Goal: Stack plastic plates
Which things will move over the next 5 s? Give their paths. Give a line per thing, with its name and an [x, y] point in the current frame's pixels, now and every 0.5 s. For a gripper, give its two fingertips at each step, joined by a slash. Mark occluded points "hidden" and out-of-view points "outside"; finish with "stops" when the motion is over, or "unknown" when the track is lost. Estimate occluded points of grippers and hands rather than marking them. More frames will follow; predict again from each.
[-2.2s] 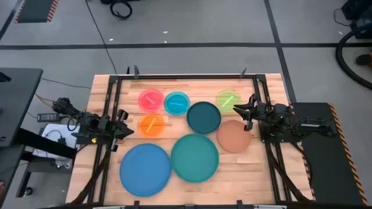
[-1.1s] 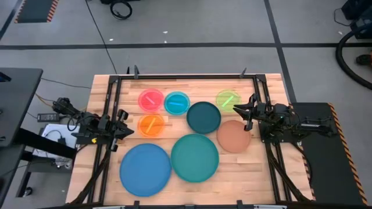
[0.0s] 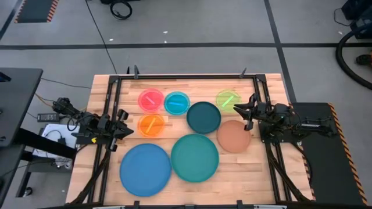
robot's left gripper: [133, 131]/[133, 132] [140, 120]/[140, 120] [152, 119]/[152, 120] [165, 131]/[166, 135] [178, 147]/[178, 153] [184, 166]/[183, 173] [184, 172]/[183, 181] [180, 175]/[178, 181] [179, 176]/[178, 177] stops
robot's right gripper: [234, 107]/[234, 105] [236, 104]/[236, 102] [230, 105]/[230, 103] [219, 110]/[219, 108] [211, 113]/[211, 110] stops

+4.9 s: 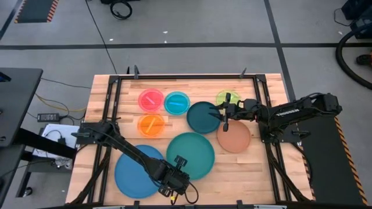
large green plate: [191, 156] [182, 150] [160, 160] [145, 174] [139, 174] stops
robot's left gripper: [180, 177]/[179, 177] [174, 173]/[174, 174] [159, 187]/[159, 187] [147, 202]/[147, 202] [142, 199]/[142, 200] [141, 200]/[141, 200] [141, 198]/[142, 201] [142, 198]/[143, 201] [161, 178]/[161, 181] [169, 172]/[169, 174] [175, 160]/[175, 163]

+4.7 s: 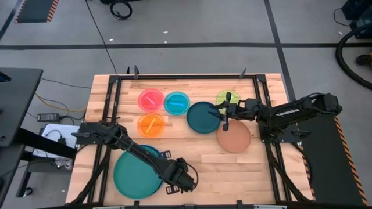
dark teal plate: [203, 117] [203, 117] [203, 117] [204, 117] [204, 117] [204, 117] [203, 118] [196, 121] [178, 137] [159, 159] [149, 166]
robot's left gripper: [169, 171]/[170, 174] [179, 151]/[178, 153] [191, 134]/[190, 136] [194, 128]/[192, 133] [195, 127]/[192, 132] [195, 128]/[192, 132] [194, 129]/[194, 130] [190, 134]/[190, 134] [177, 152]/[177, 153] [160, 184]/[160, 184] [150, 195]/[151, 195]
robot's right gripper: [209, 112]/[209, 107] [209, 111]/[209, 107] [214, 113]/[215, 109] [217, 113]/[218, 110] [217, 113]/[218, 110] [217, 114]/[218, 110] [217, 114]/[218, 110] [217, 112]/[218, 109] [216, 111]/[217, 107] [214, 111]/[215, 107] [210, 112]/[211, 108]

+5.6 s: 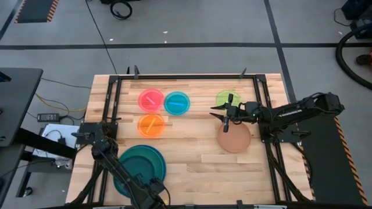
robot's left gripper: [143, 192]/[143, 193] [144, 189]/[144, 189] [144, 189]/[145, 190] [146, 190]/[147, 193] [146, 188]/[147, 193] [158, 176]/[158, 181] [175, 151]/[173, 155] [201, 136]/[199, 140] [219, 145]/[216, 148] [223, 146]/[220, 149] [221, 140]/[218, 143]
robot's right gripper: [210, 112]/[210, 108] [210, 113]/[210, 108] [210, 113]/[210, 108] [210, 113]/[210, 109] [210, 113]/[210, 109] [210, 117]/[211, 113] [214, 120]/[215, 116] [222, 110]/[224, 107] [225, 119]/[226, 116] [228, 121]/[229, 118] [228, 120]/[229, 117]

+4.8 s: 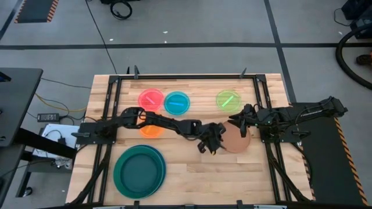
salmon pink plate: [234, 136] [234, 136] [234, 136] [234, 136] [234, 136] [234, 136] [234, 136] [234, 136] [234, 136] [229, 140] [228, 143]
robot's left gripper: [223, 141]/[220, 144] [220, 137]/[217, 140] [220, 138]/[218, 140] [219, 140]/[217, 142] [215, 140]/[212, 142] [210, 147]/[207, 149] [209, 147]/[206, 150] [202, 152]/[200, 154] [207, 152]/[205, 154] [216, 151]/[212, 154] [217, 146]/[211, 150]
robot's right gripper: [228, 120]/[229, 117] [227, 119]/[228, 116] [227, 119]/[228, 116] [228, 121]/[228, 118] [234, 123]/[236, 121] [239, 126]/[241, 123] [237, 121]/[239, 119] [230, 123]/[231, 120] [231, 124]/[231, 122] [231, 125]/[231, 125] [230, 128]/[230, 128]

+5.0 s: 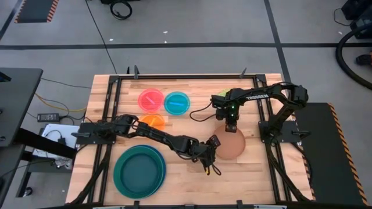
salmon pink plate: [228, 143] [227, 144] [225, 145] [224, 145] [218, 138] [209, 135] [195, 137] [181, 140] [165, 155] [150, 165] [141, 167]
robot's left gripper: [217, 146]/[211, 150] [214, 145]/[209, 148] [214, 145]/[211, 147] [213, 146]/[211, 147] [211, 144]/[210, 146] [201, 139]/[200, 141] [187, 142]/[186, 144] [175, 152]/[175, 154] [158, 167]/[159, 169] [150, 181]/[151, 183] [138, 184]/[139, 186]
robot's right gripper: [230, 128]/[230, 128] [229, 130]/[229, 130] [227, 132]/[227, 132] [227, 131]/[227, 130] [225, 123]/[226, 119] [224, 109]/[225, 104] [216, 117]/[217, 112] [212, 127]/[212, 122] [213, 138]/[213, 133] [215, 143]/[214, 138] [215, 141]/[214, 136]

